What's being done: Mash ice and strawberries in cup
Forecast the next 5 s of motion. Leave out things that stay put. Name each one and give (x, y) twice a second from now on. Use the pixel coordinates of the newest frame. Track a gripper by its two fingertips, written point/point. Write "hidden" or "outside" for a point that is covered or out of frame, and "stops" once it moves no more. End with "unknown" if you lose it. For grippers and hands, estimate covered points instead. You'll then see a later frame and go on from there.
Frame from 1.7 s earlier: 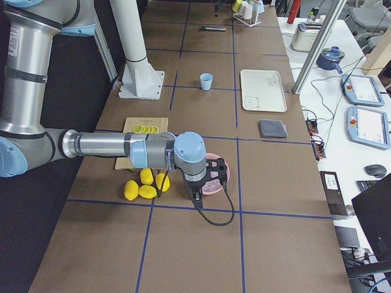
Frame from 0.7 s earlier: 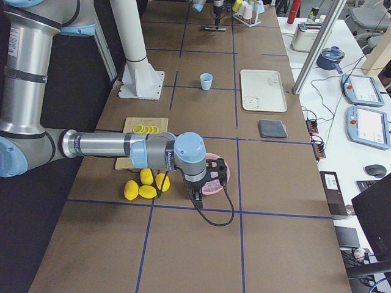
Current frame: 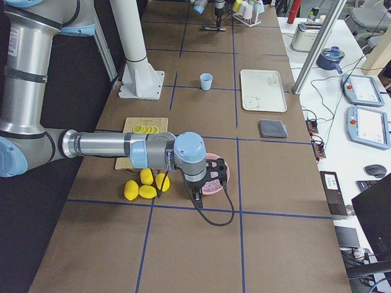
metal muddler with black tip: (213, 28) (218, 28) (224, 28) (221, 35) (219, 43) (216, 49) (212, 55) (208, 60) (205, 65) stops
robot's left gripper: (221, 27)/(220, 31) (222, 29)/(221, 30) (233, 27)/(231, 29) (233, 40)/(230, 41) (227, 43)/(223, 42) (220, 38)/(215, 38) (214, 42)/(209, 43) (211, 53)/(207, 54) (208, 59)/(203, 60) stops

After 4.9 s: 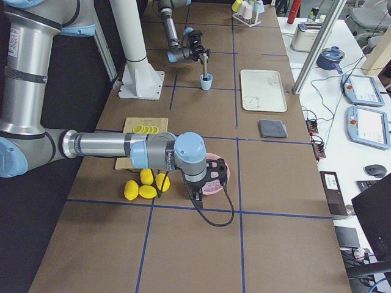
metal muddler with black tip: (205, 68) (208, 62) (212, 56) (214, 55) (215, 56) (216, 57) (217, 40) (217, 23) (213, 22) (211, 24) (211, 26)
robot's left gripper: (208, 62)/(204, 63) (212, 57)/(208, 58) (216, 49)/(211, 51) (219, 52)/(215, 54) (224, 58)/(220, 60) (223, 56)/(220, 58) (225, 40)/(223, 42) (224, 22)/(223, 25) (219, 22)/(219, 24) (218, 26)/(218, 28) (217, 28)/(216, 30)

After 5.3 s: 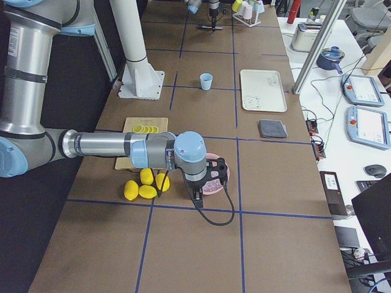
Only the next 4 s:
robot's left gripper: (216, 27)/(215, 31) (217, 22)/(216, 27) (222, 0)/(220, 6) outside outside outside outside stops

